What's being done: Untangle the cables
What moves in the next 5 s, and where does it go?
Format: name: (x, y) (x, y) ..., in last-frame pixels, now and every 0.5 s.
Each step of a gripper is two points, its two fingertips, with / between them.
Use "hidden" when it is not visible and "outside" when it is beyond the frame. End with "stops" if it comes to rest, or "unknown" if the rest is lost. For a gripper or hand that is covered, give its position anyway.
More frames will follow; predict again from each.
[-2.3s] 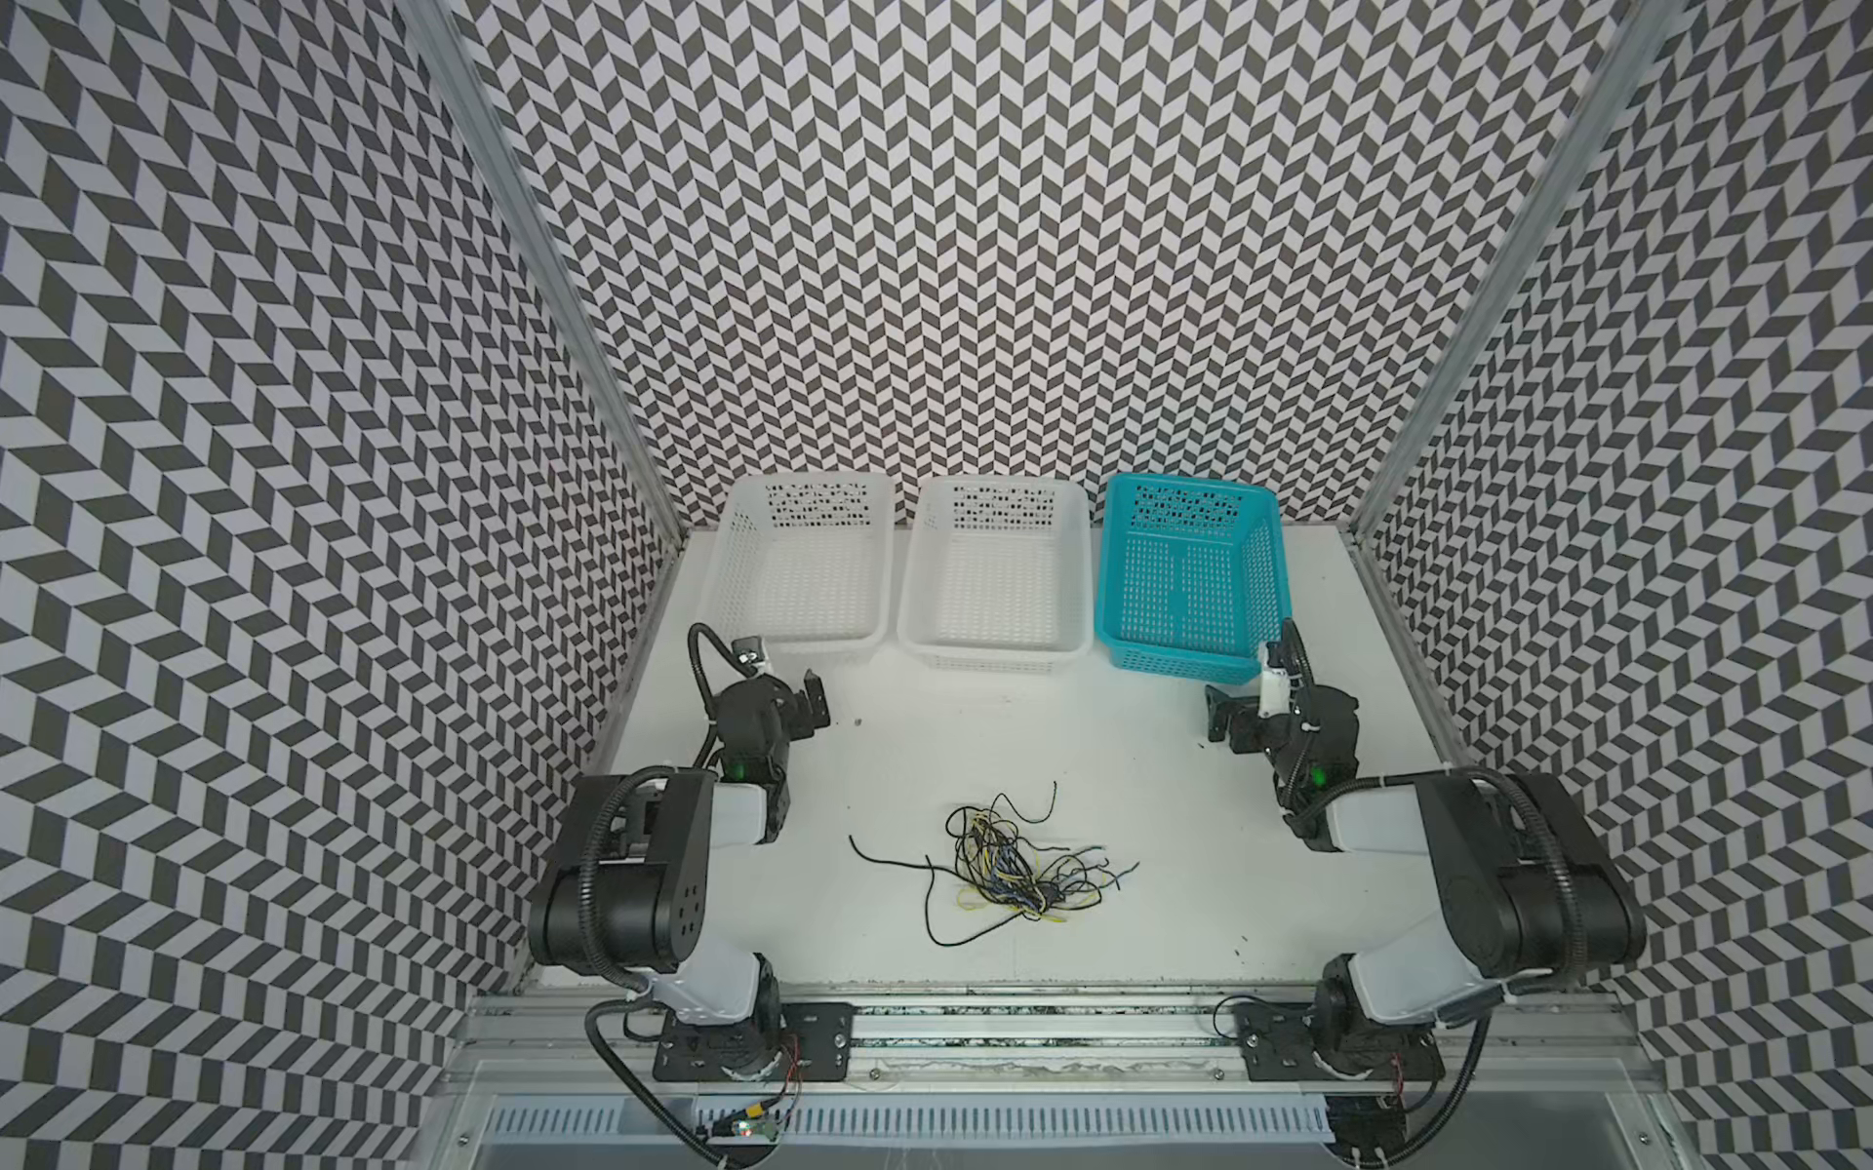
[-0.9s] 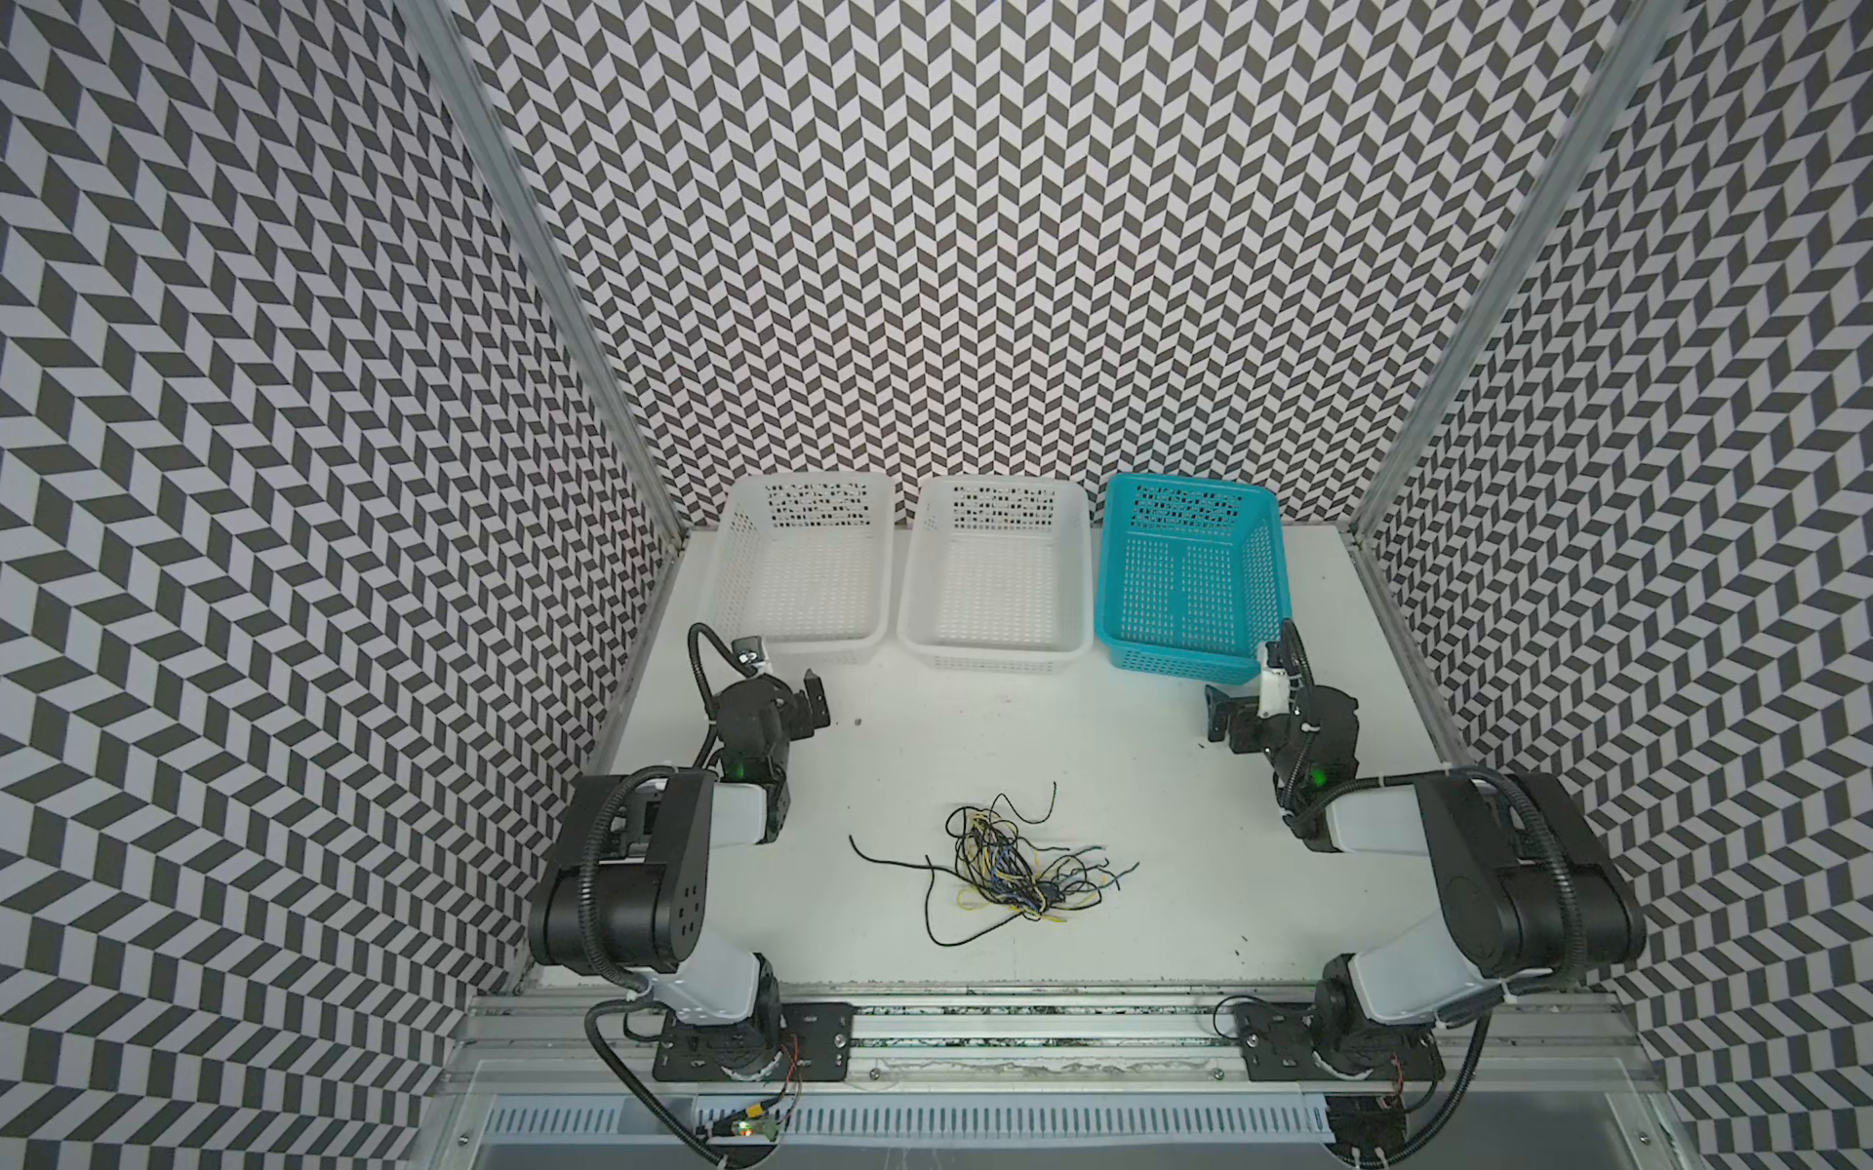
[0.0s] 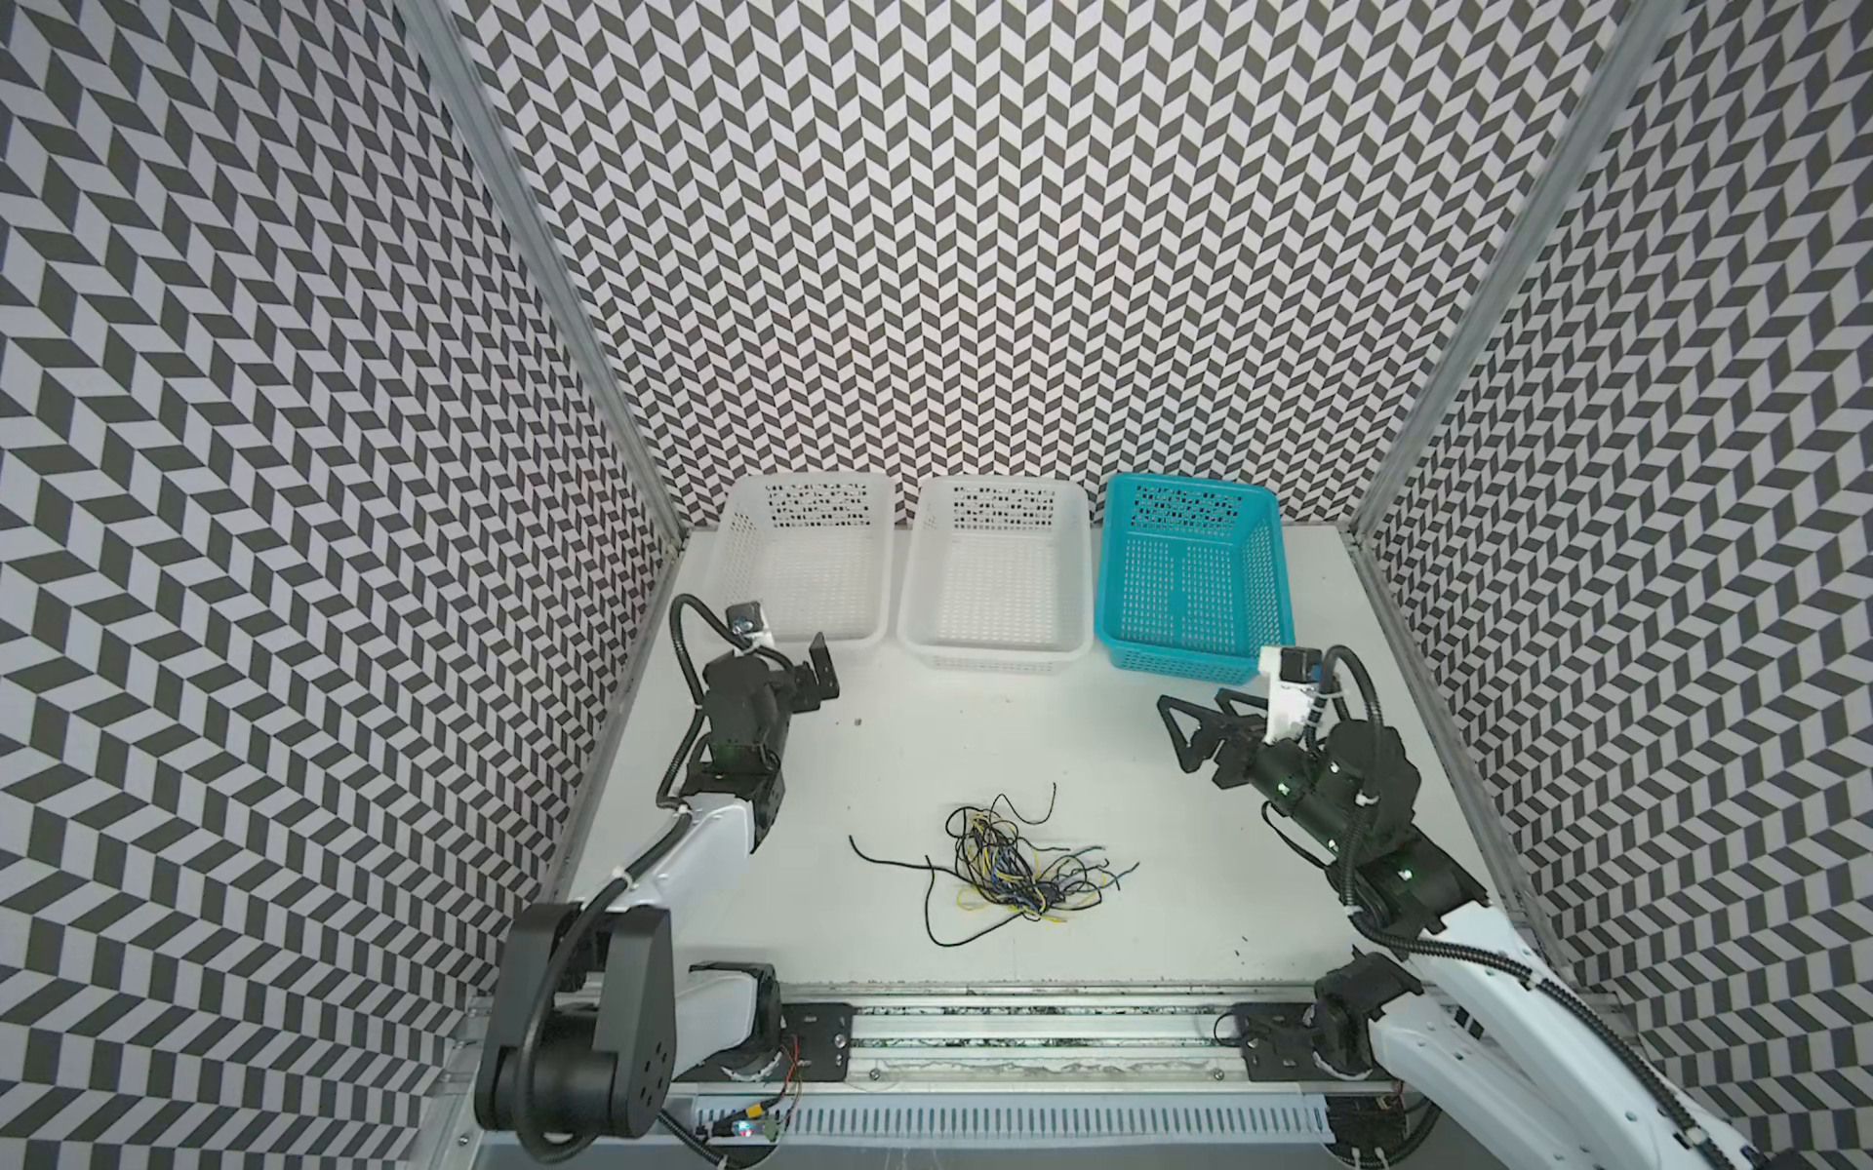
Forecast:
black cable: (978, 863) (978, 863) (978, 863) (983, 860) (989, 857) (997, 836) (1005, 814) (1005, 805) stops
black cable: (1013, 877) (1013, 877) (1013, 877) (1008, 877) (1004, 877) (1010, 860) (1017, 843) (1013, 837) (1001, 836) (1006, 833) (1020, 830)
tangle of black, blue and yellow cables: (1021, 869) (1020, 867) (1018, 866) (1017, 863) (1016, 860) (1017, 841) (1018, 823) stops
left gripper: (758, 635)/(819, 635) (799, 686)/(850, 684) (840, 737)/(881, 734) (903, 774)/(934, 781) (966, 810)/(986, 828) (976, 818)/(992, 832) (987, 826)/(997, 836) (996, 814)/(1003, 822) (1003, 799)/(1008, 807) (1012, 793)/(1018, 802) (1026, 766)/(1031, 775)
right gripper: (1159, 699)/(1220, 693) (1093, 801)/(1100, 744) (1027, 904)/(980, 796) (1035, 873)/(1011, 812) (1042, 842)/(1042, 828) (1050, 818)/(1051, 807) (1058, 795)/(1061, 785) (1065, 817)/(1078, 800) (1061, 851)/(1083, 825) (1045, 837)/(1052, 822) (1046, 827)/(1056, 806)

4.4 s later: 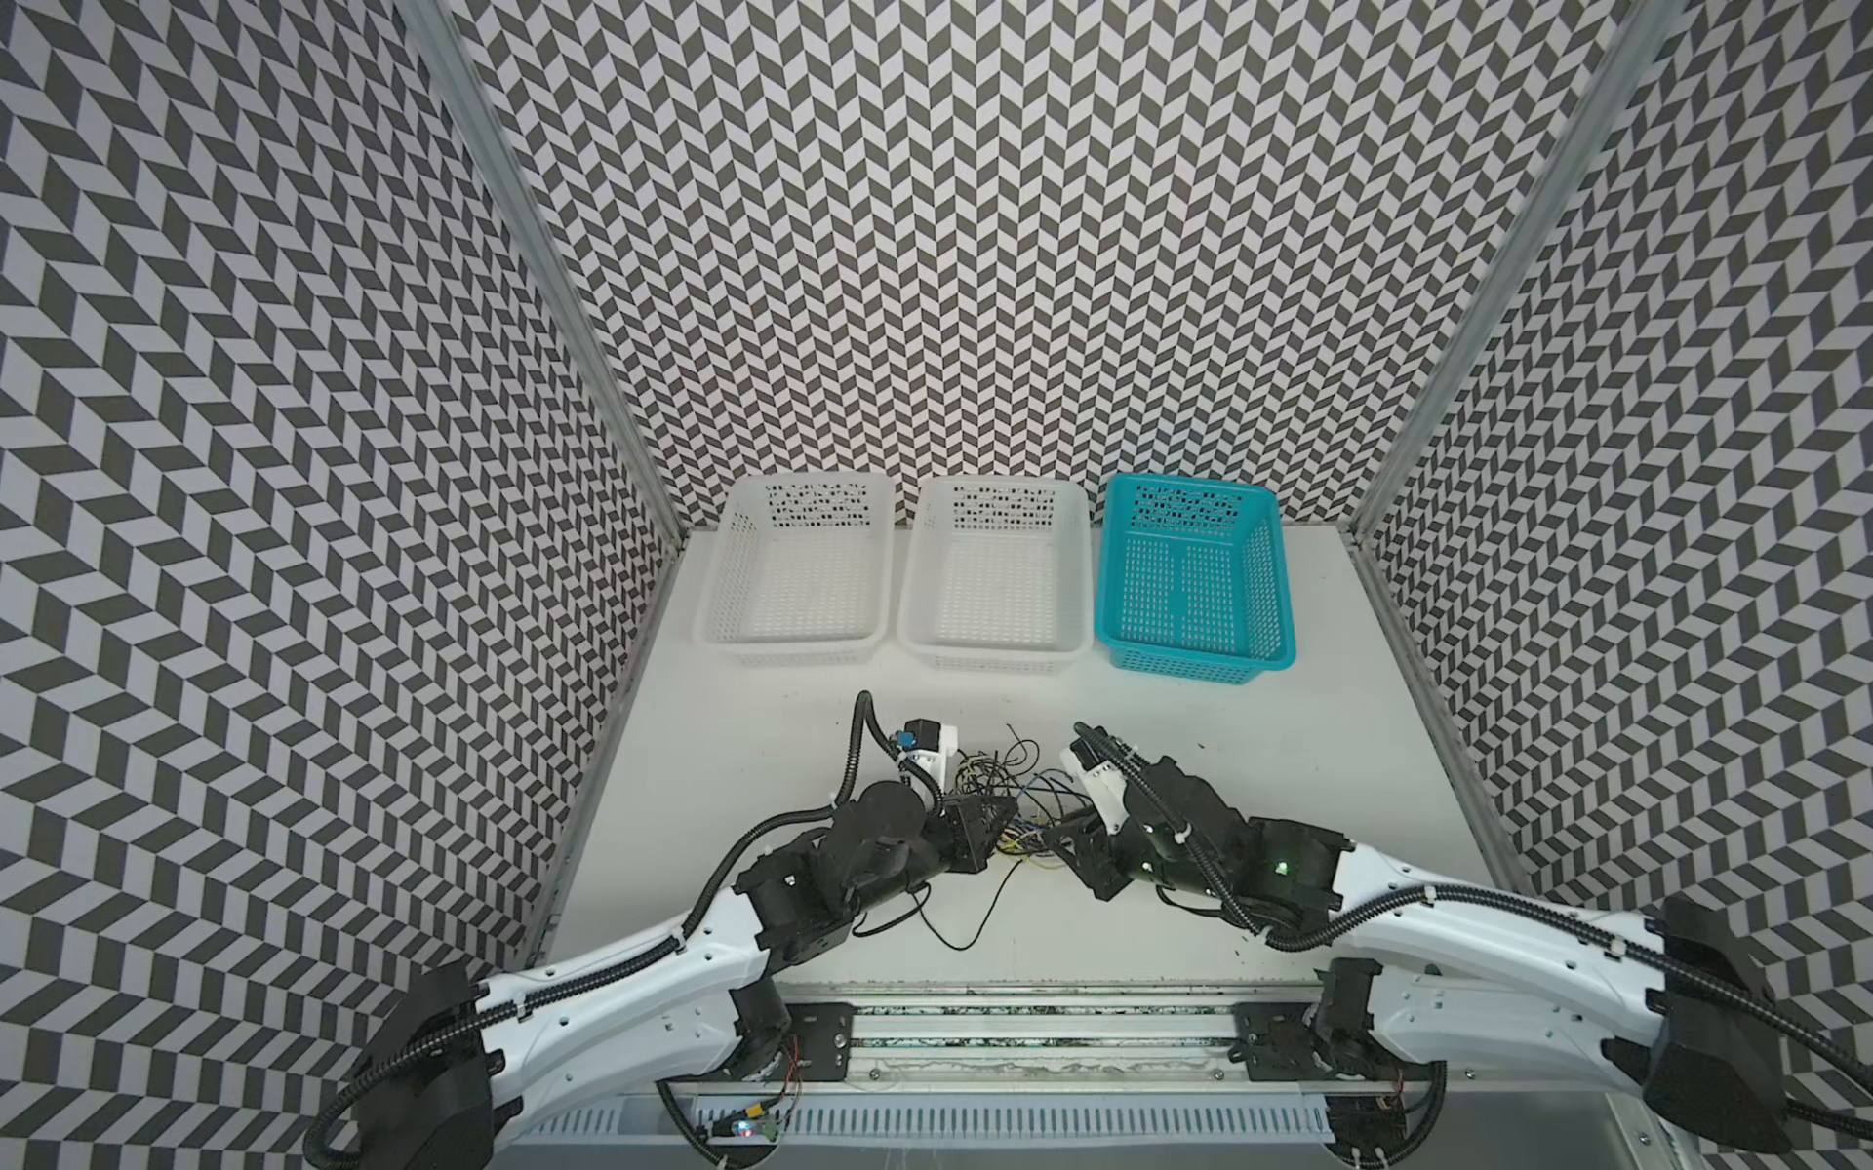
black cable: (1004, 804) (1010, 797) (1015, 789) (1021, 781) (1004, 807) (1033, 801) (1059, 744) (1064, 735) (1087, 711) (1149, 677) (1261, 638)
black cable: (1004, 834) (1017, 831) (1031, 828) (1045, 825) (1030, 845) (1059, 860) (1060, 811) (1076, 790) (1078, 783) (1068, 781) (1045, 781)
tangle of black, blue and yellow cables: (1018, 807) (1026, 811) (1034, 815) (1042, 819) (1013, 845) (1054, 854) (1067, 799) (1077, 790) (1078, 785) (1068, 783) (1045, 787)
left gripper: (1010, 799)/(1016, 807) (1023, 771)/(1028, 780) (1037, 744)/(1041, 753) (1051, 717)/(1054, 725) (1051, 725)/(1054, 734) (1048, 752)/(1054, 766) (1046, 788)/(1055, 805) (1041, 802)/(1047, 822) (1027, 806)/(1030, 827) (1010, 808)/(1010, 828) (989, 810)/(989, 828)
right gripper: (1045, 839)/(1051, 825) (1046, 829)/(1055, 809) (1047, 818)/(1060, 794) (1048, 807)/(1065, 778) (1051, 793)/(1057, 781) (1057, 766)/(1062, 755) (1063, 720)/(1067, 711) (1063, 719)/(1066, 710) (1099, 698)/(1102, 689) (1186, 660)/(1191, 649) (1335, 605)/(1343, 591)

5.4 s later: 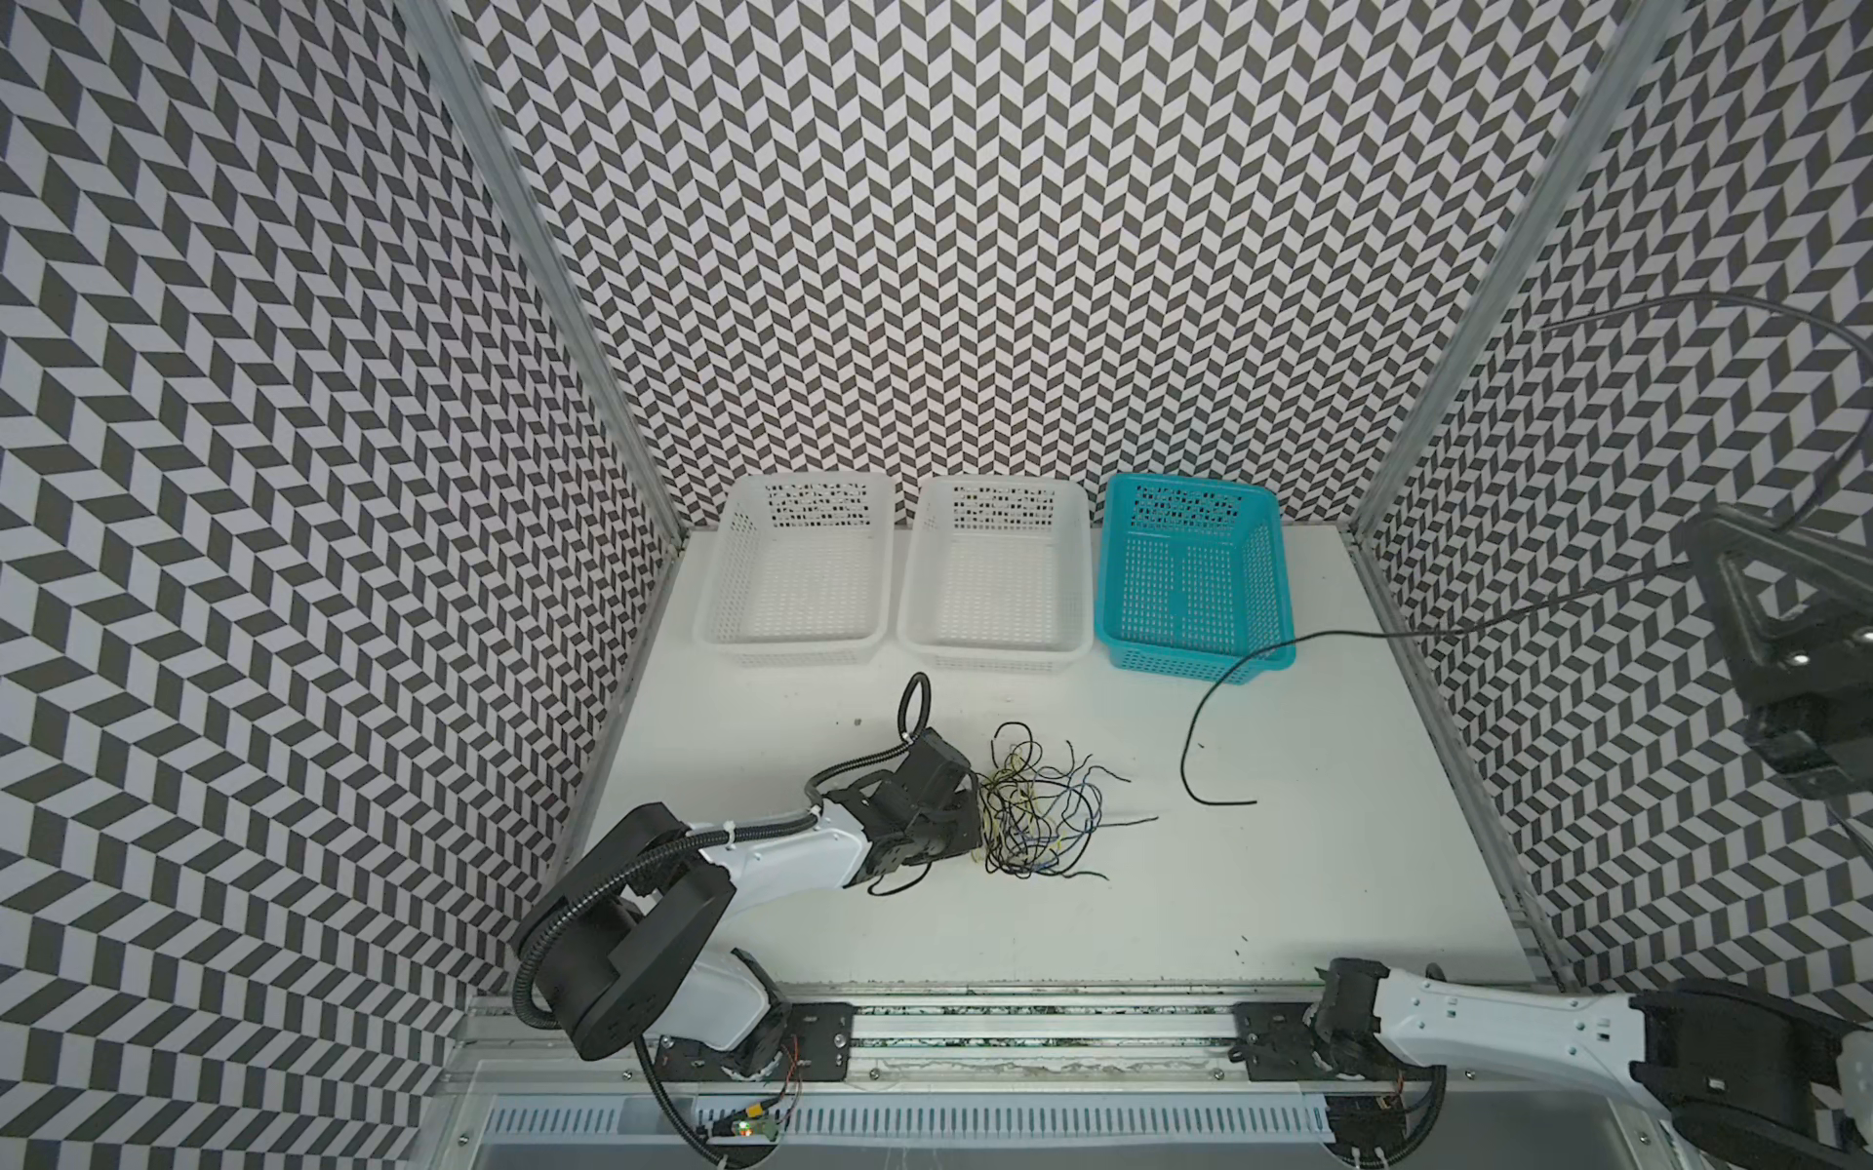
black cable: (1566, 565) (1344, 627) (1270, 559) (1245, 504) (1230, 416) (1198, 395) (1135, 379) (1057, 442) (1016, 544) (992, 584) (993, 603)
black cable: (1042, 804) (1046, 809) (1062, 834) stops
tangle of black, blue and yellow cables: (1042, 810) (1046, 812) (1062, 834) stops
right gripper: (1680, 535)/(1695, 518) (1431, 538)/(1439, 523) (1335, 488)/(1343, 477) (1303, 384)/(1312, 373) (1289, 310)/(1298, 298) (1243, 289)/(1252, 279) (1179, 284)/(1188, 275) (1092, 331)/(1097, 322) (1030, 477)/(1036, 468) (1019, 561)/(1025, 554) (1013, 581)/(1021, 566)

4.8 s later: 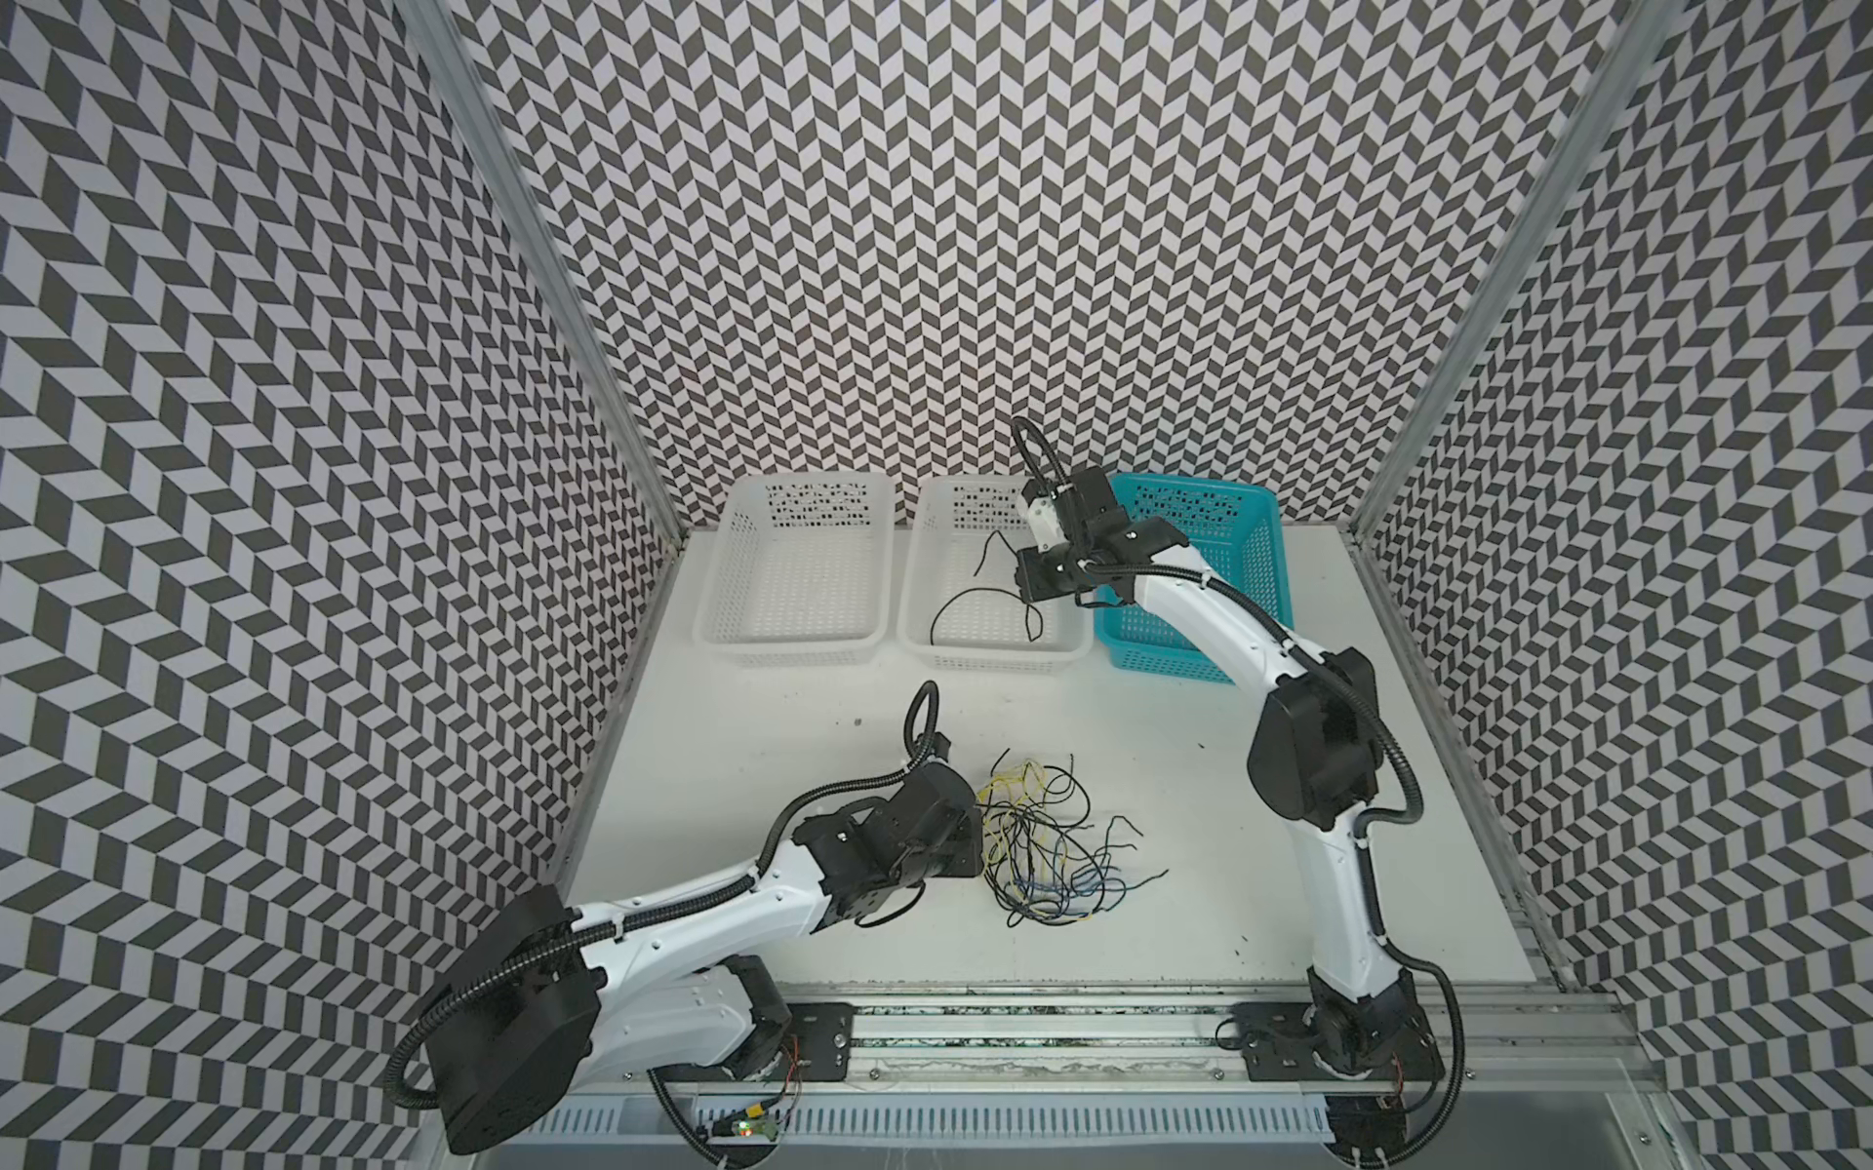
black cable: (1057, 845) (1057, 845) (1057, 845) (1055, 842) (1072, 821) (1102, 791) (1132, 759) (1161, 723) (1189, 687) (1170, 684) (1119, 704)
right gripper: (1016, 570)/(1021, 562) (1010, 594)/(1021, 570) (1024, 644)/(1044, 621) (1060, 760)/(1078, 742) (1119, 794)/(1132, 781) (1185, 743)/(1194, 732) (1250, 695)/(1256, 687) (1311, 663)/(1318, 654) (1372, 630)/(1380, 621) (1334, 628)/(1341, 619) (1229, 646)/(1236, 637)

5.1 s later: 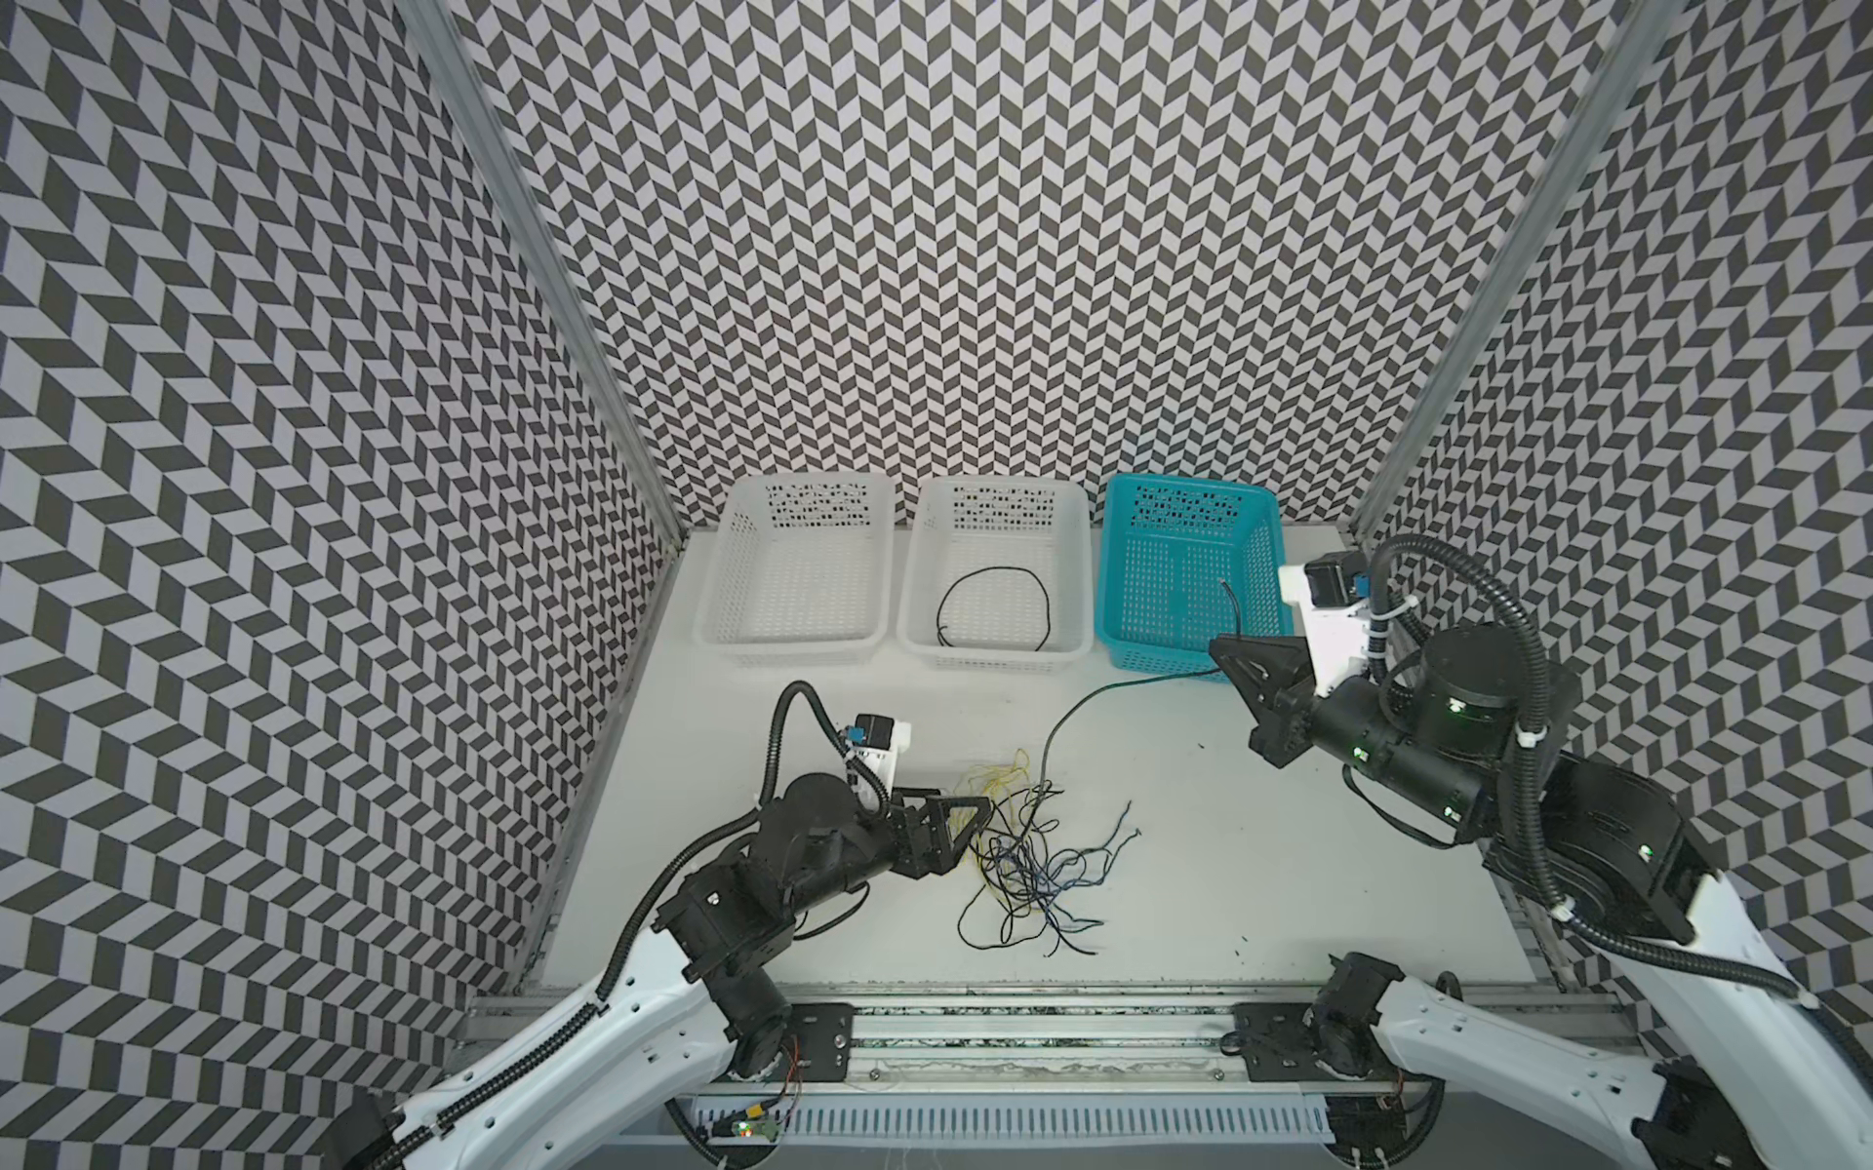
black cable: (1109, 708) (1104, 702) (1087, 702) (1071, 702) (1046, 732) (1020, 763) (1015, 762) (1024, 739) (1033, 717) (1030, 664) (995, 550)
tangle of black, blue and yellow cables: (1033, 854) (1033, 854) (1033, 854) (1033, 854) (1022, 849) (1011, 844) (1011, 835) (1019, 823) (1027, 810) stops
left gripper: (980, 796)/(992, 810) (984, 808)/(994, 823) (979, 809)/(991, 825) (975, 810)/(989, 828) (998, 765)/(1009, 779) (1021, 720)/(1028, 730) (1034, 690)/(1039, 699) (1041, 670)/(1045, 678) (1048, 649)/(1051, 658) (1050, 579)/(1056, 588) (995, 477)/(998, 486)
right gripper: (1209, 649)/(1214, 641) (1201, 643)/(1209, 634) (1192, 648)/(1199, 639) (1182, 652)/(1188, 643) (1131, 730)/(1144, 712) (1080, 808)/(1100, 780) (1061, 832)/(1082, 803) (1065, 820)/(1081, 796) (1068, 807)/(1080, 790) (1074, 813)/(1086, 796) (1101, 796)/(1139, 772)

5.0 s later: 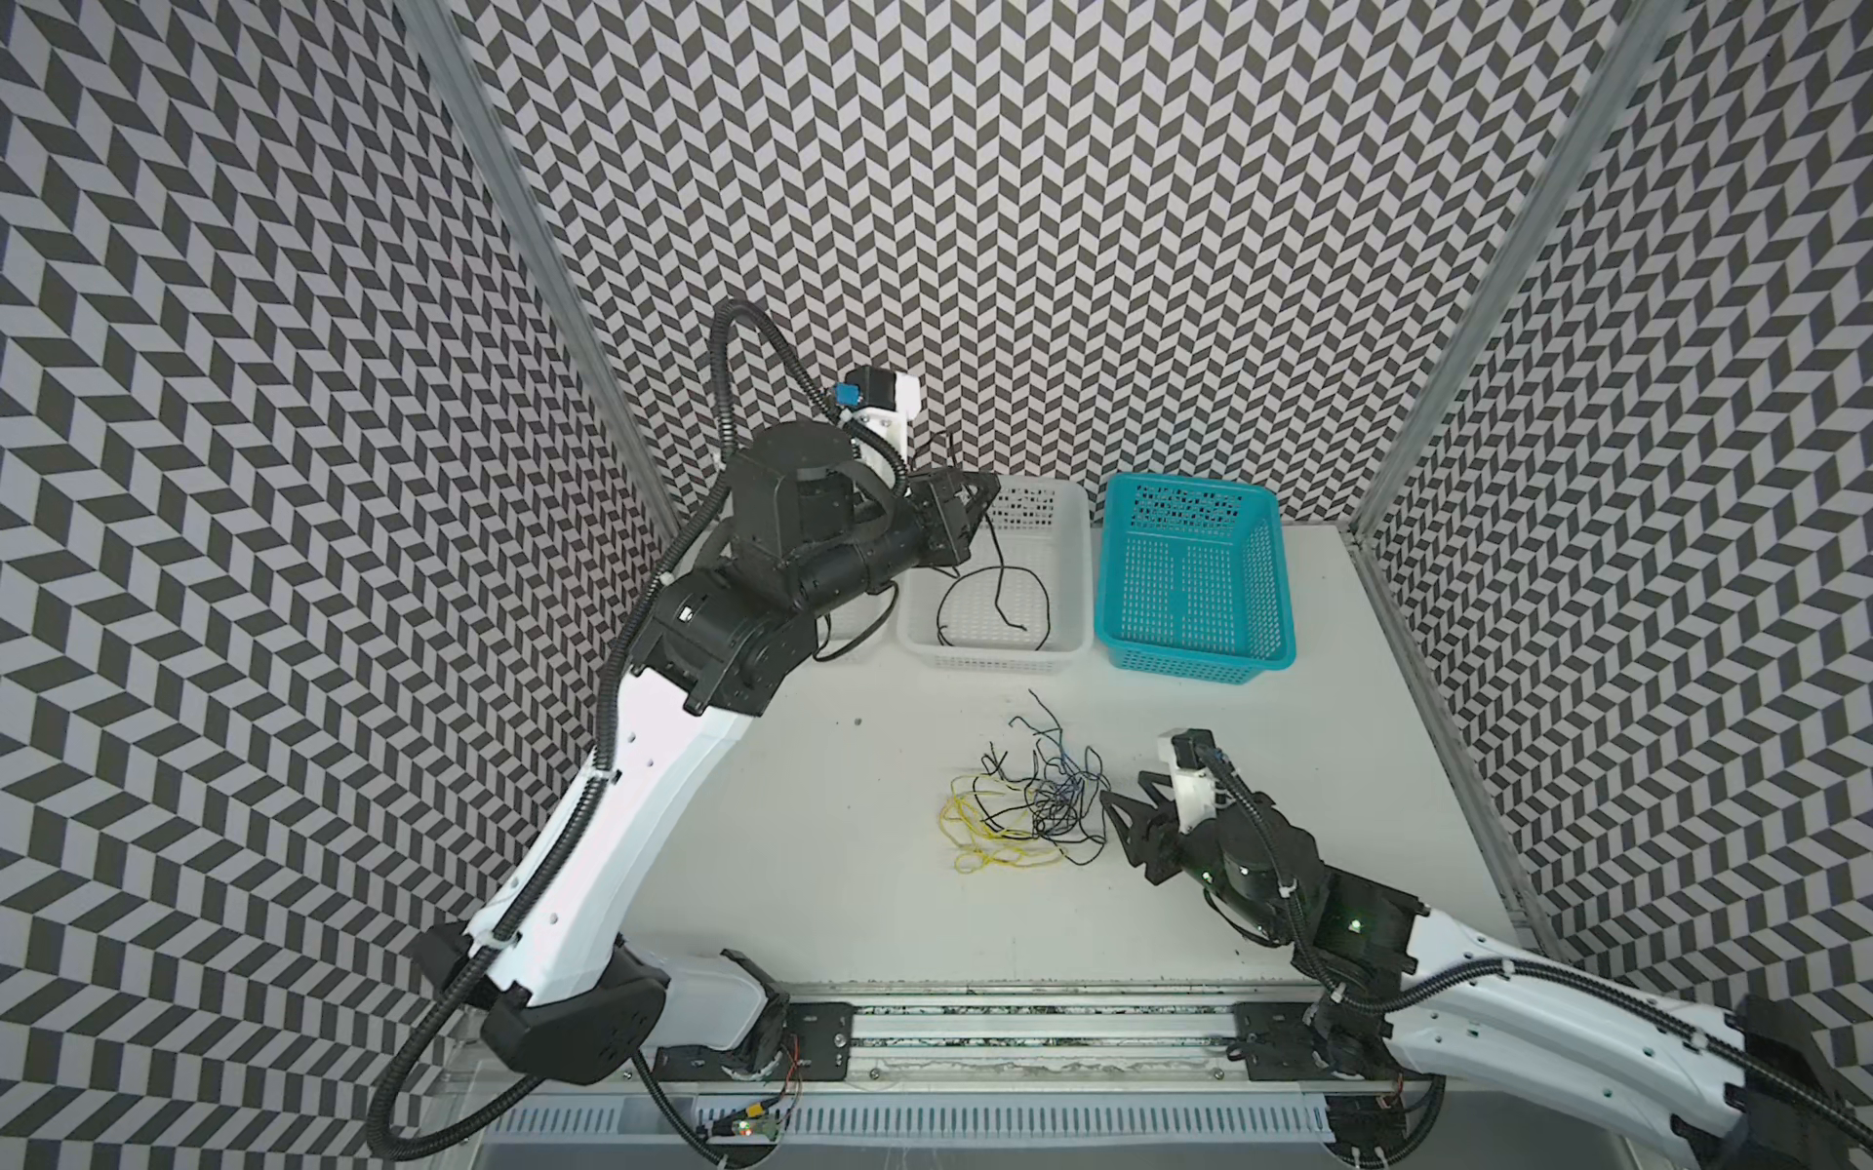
black cable: (995, 550) (1001, 553) (1002, 560) (1003, 588) (989, 600) stops
left gripper: (995, 477)/(998, 486) (988, 473)/(991, 481) (996, 478)/(999, 487) (996, 527)/(1002, 535) (987, 569)/(1000, 571) (972, 573)/(1010, 570) (965, 554)/(1006, 554) (988, 599)/(1027, 597) (974, 755)/(988, 776) (964, 802)/(970, 831) (983, 816)/(986, 838)
right gripper: (1100, 796)/(1138, 772) (1165, 779)/(1243, 756) (1227, 783)/(1313, 762) (1233, 793)/(1321, 769) (1235, 793)/(1323, 769) (1234, 793)/(1322, 769) (1228, 798)/(1315, 771) (1202, 812)/(1282, 781) (1097, 842)/(1148, 815) (1051, 835)/(1077, 804) (1053, 812)/(1072, 792)

